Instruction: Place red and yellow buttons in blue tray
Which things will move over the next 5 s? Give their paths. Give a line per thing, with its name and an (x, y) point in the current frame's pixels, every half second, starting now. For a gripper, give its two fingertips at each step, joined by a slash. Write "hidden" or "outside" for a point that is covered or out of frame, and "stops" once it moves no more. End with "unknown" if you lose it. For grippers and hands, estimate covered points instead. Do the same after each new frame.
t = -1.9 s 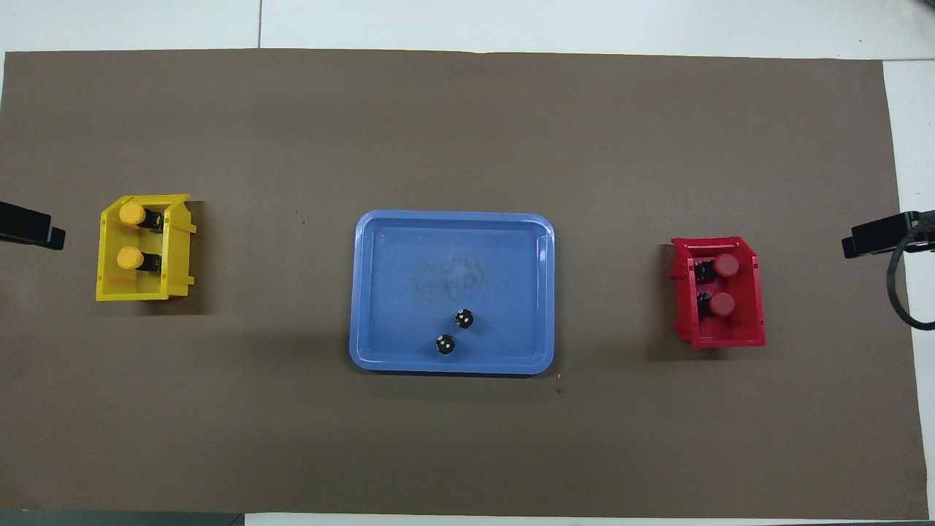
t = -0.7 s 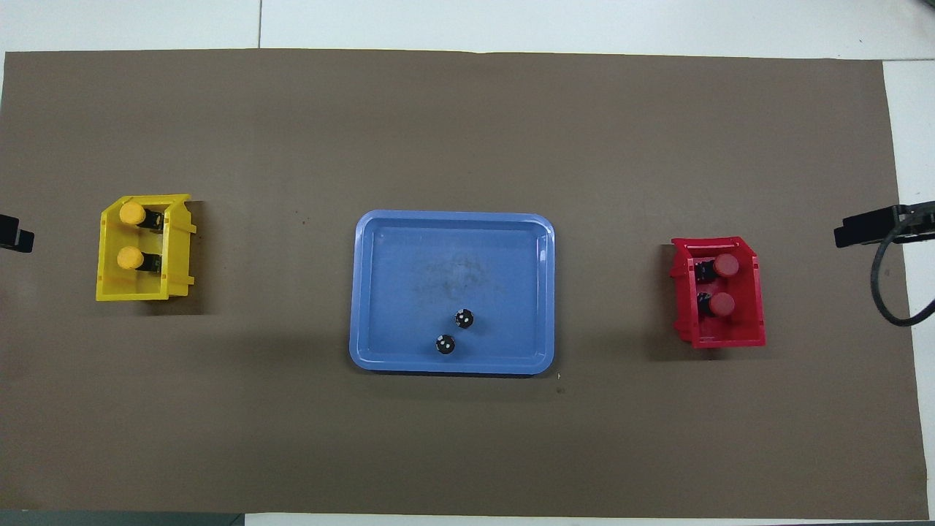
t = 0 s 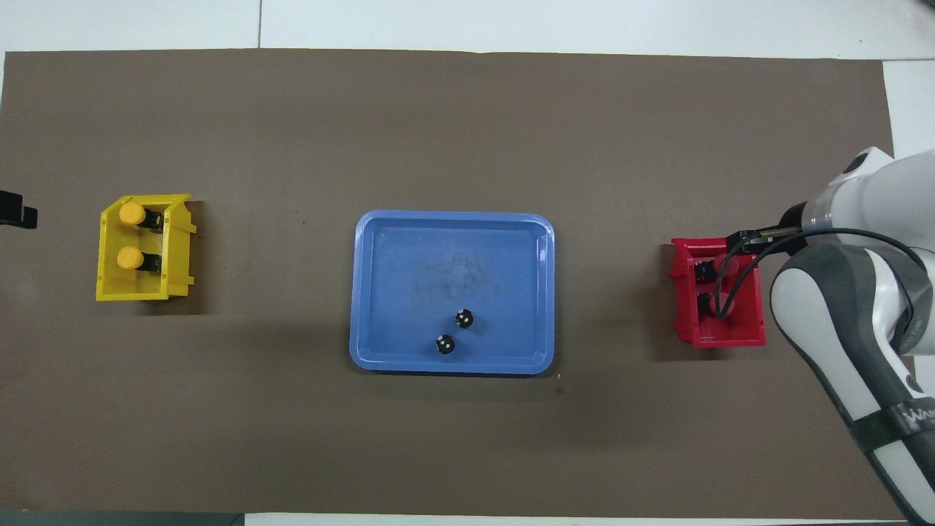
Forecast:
red push button: (717, 267) (717, 267) (717, 267) (717, 267) (717, 267) (699, 228) hidden hidden hidden hidden (465, 272)
yellow push button: (140, 216) (140, 216) (140, 216) (140, 216) (140, 216) (140, 216) (140, 216) (140, 216) (136, 214) (138, 194) (325, 199)
robot's left gripper: (26, 217)/outside (30, 217)/outside (32, 216)/outside (32, 216)/outside (32, 205)/outside (114, 187)/(66, 191) (138, 200)/(95, 203) (147, 203)/(105, 206) (147, 210)/(123, 211) (112, 183)/(85, 184) (368, 186)/(342, 191)
robot's right gripper: (771, 245)/(732, 248) (753, 253)/(720, 255) (741, 257)/(709, 259) (739, 260)/(707, 263) (733, 265)/(710, 267) (747, 223)/(719, 225) (532, 232)/(504, 232) (474, 270)/(450, 270) (477, 271)/(454, 270) (507, 242)/(461, 236) (724, 233)/(669, 235)

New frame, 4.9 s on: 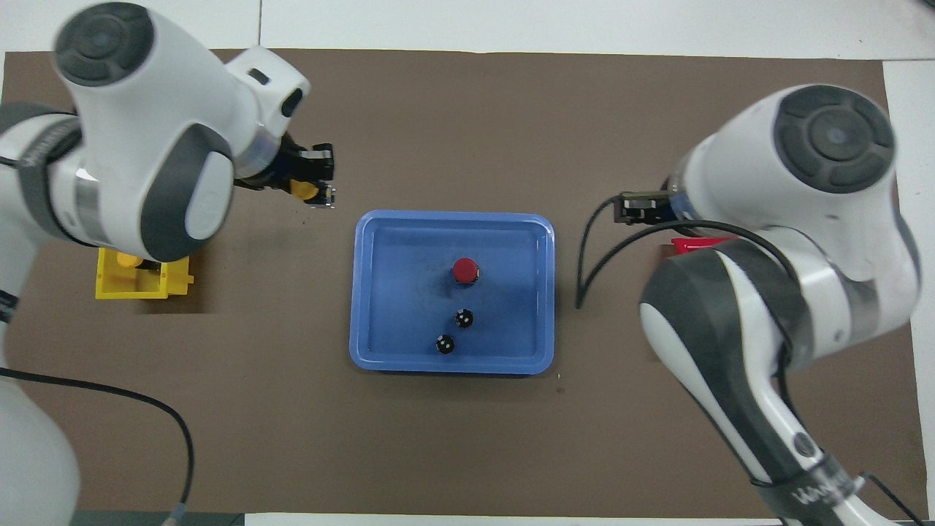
yellow push button: (311, 191) (388, 232) hidden (415, 251) stops
robot's left gripper: (327, 181)/(300, 186) (421, 226)/(398, 229) (425, 250)/(400, 253) (399, 235)/(340, 244) (140, 216)/(72, 225) (96, 216)/(46, 222) (120, 244)/(80, 248) (136, 248)/(97, 251) (147, 248)/(109, 250) (149, 247)/(110, 250) (150, 248)/(117, 251)
robot's right gripper: (692, 218)/(636, 218) (774, 281)/(728, 287) (762, 290)/(722, 293) (744, 292)/(706, 294) (740, 300)/(703, 303) (737, 303)/(710, 306) (747, 286)/(721, 290) (638, 247)/(610, 250) (544, 272)/(519, 273) (537, 275)/(511, 277) (606, 233)/(542, 231)

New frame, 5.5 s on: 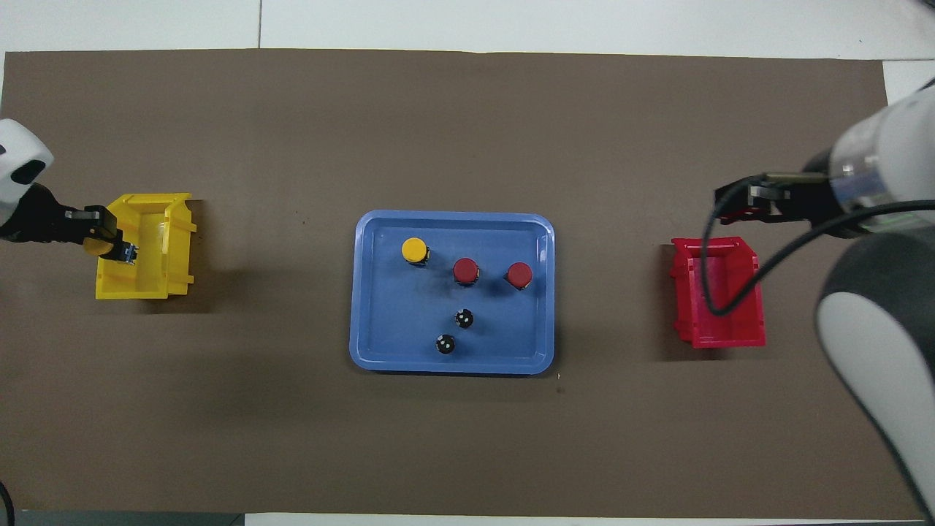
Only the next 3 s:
yellow push button: (108, 247) (269, 239) (329, 254) (368, 265) (373, 269) stops
robot's left gripper: (114, 235)/(89, 238) (295, 227)/(269, 232) (370, 250)/(347, 254) (381, 256)/(358, 259) (392, 253)/(352, 258) (338, 240)/(278, 246) (164, 234)/(91, 239)
robot's right gripper: (811, 219)/(727, 214) outside/(910, 255) outside/(881, 263) outside/(883, 250) stops

